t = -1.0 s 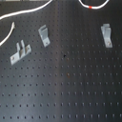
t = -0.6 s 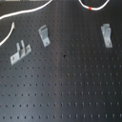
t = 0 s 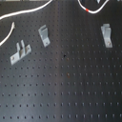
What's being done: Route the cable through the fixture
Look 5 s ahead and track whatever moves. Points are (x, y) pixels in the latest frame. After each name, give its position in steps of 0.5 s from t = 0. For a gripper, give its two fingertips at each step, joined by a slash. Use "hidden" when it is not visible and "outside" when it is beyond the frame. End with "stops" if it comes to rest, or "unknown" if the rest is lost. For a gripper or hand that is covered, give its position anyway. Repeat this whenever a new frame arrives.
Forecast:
white cable with red mark: (83, 8) (83, 8) (82, 9) (82, 9) (81, 9) (80, 8) (80, 7) (78, 8) stops
robot gripper: outside (115, 2)/(116, 0) (113, 3)/(114, 1) (110, 4)/(111, 2) (106, 6)/(107, 3) (103, 7)/(104, 5) (100, 10)/(101, 7) (92, 10)/(94, 8) (88, 11)/(89, 9) (88, 12)/(89, 9) (90, 12)/(91, 10)

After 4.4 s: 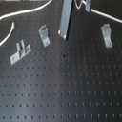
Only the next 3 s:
white cable with red mark: (77, 7) (78, 7) (78, 8) (79, 9) (79, 10) (79, 10) (79, 11)
robot gripper: (87, 11)/(89, 9) (89, 12)/(91, 10) (91, 13)/(93, 10) (92, 14)/(93, 12) (92, 16)/(93, 14) (92, 19)/(93, 16) (91, 20)/(93, 18)

